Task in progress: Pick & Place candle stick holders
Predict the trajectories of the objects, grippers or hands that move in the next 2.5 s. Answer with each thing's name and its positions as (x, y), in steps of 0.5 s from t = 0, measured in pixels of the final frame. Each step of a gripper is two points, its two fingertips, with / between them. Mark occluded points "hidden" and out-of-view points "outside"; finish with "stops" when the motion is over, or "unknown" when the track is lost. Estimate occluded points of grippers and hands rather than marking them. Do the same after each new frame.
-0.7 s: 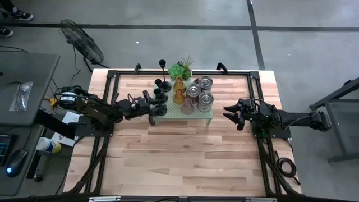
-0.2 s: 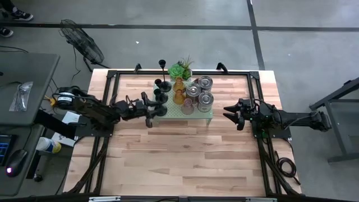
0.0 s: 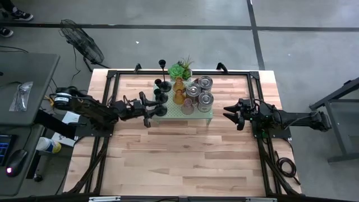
robot's left gripper: (161, 103)/(162, 108) (156, 104)/(157, 108) (152, 108)/(152, 113) (147, 113)/(147, 117) (143, 112)/(143, 117) (143, 112)/(143, 117)

